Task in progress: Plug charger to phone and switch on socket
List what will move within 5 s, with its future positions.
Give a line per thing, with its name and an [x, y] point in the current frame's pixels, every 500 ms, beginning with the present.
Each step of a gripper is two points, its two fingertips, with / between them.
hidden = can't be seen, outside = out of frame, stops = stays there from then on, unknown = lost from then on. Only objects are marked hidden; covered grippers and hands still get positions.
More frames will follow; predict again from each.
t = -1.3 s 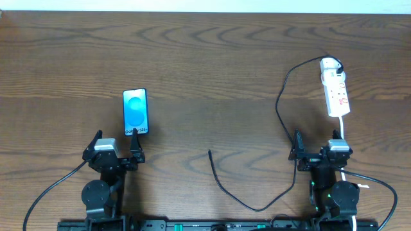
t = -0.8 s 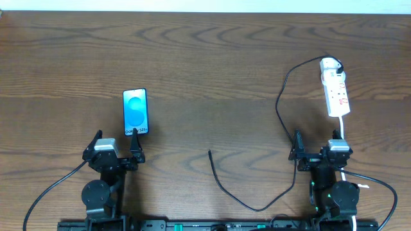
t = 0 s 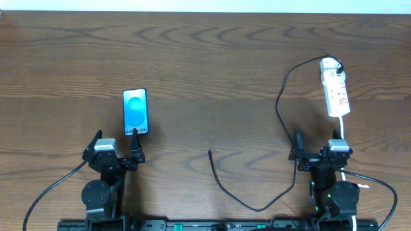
robot's left gripper: [102, 131]/[135, 130] [102, 131]/[135, 130] [102, 131]/[135, 130] [102, 131]/[135, 130] [102, 131]/[135, 130] [102, 131]/[135, 130] [102, 131]/[135, 130] [102, 131]/[135, 130] [101, 129]/[135, 129] [97, 113]/[131, 111] [96, 98]/[130, 97]

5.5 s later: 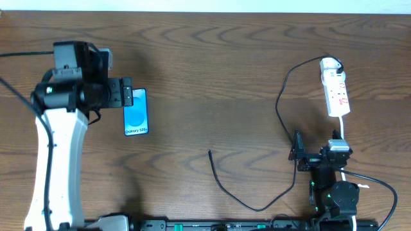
robot's left gripper: [98, 91]/[131, 91] [105, 101]/[136, 100] [104, 99]/[136, 98] [104, 100]/[136, 99] [108, 100]/[140, 99] [117, 110]/[147, 107] [119, 106]/[148, 102] stops

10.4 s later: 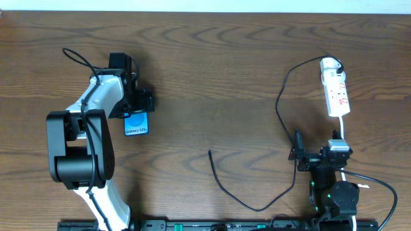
blue-screen smartphone: [136, 112] [136, 112] [136, 112] [136, 112] [136, 112] [136, 112] [136, 112] [136, 112] [135, 115] [133, 110] [146, 112]
robot's left gripper: [121, 112]/[149, 109] [123, 112]/[148, 109] [123, 112]/[147, 109] [124, 112]/[146, 109] [124, 112]/[146, 109] [125, 112]/[145, 109] [125, 112]/[145, 109] [125, 112]/[145, 109] [125, 114]/[145, 112] [122, 109]/[144, 107] [139, 111]/[159, 106]

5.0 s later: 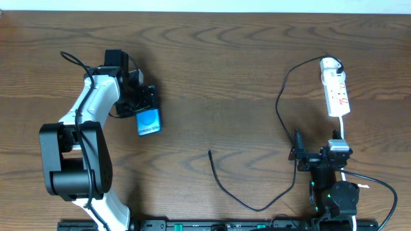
blue-screen smartphone: [146, 112] [159, 103] [173, 95] [183, 88] [181, 88] stops
robot's left gripper: [139, 111]/[159, 106] [168, 104]/[180, 92] [181, 98]/[186, 79] [181, 96]/[181, 73] stops

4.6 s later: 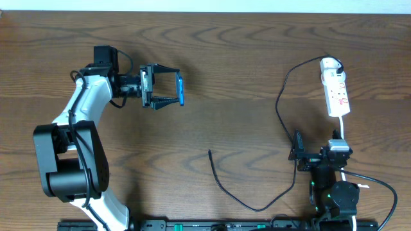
blue-screen smartphone: [180, 88] [180, 88] [180, 88] [180, 88] [179, 88] [178, 85] [177, 76] [176, 71] [175, 69] [175, 69] [174, 66]
robot's left gripper: [179, 96]/[178, 71] [179, 96]/[178, 71] [179, 96]/[178, 71] [179, 96]/[178, 71] [178, 97]/[178, 72] [176, 93]/[178, 72] [174, 81]/[177, 63] [173, 76]/[176, 59] [171, 74]/[175, 58] [171, 74]/[175, 57] [170, 71]/[174, 54]
robot's right gripper: [297, 130]/[333, 129] [297, 130]/[333, 129] [297, 130]/[333, 129] [297, 130]/[333, 129] [297, 130]/[333, 129] [297, 130]/[333, 129] [297, 130]/[333, 129] [297, 130]/[333, 129] [299, 128]/[335, 128] [295, 129]/[331, 124] [274, 107]/[307, 92]

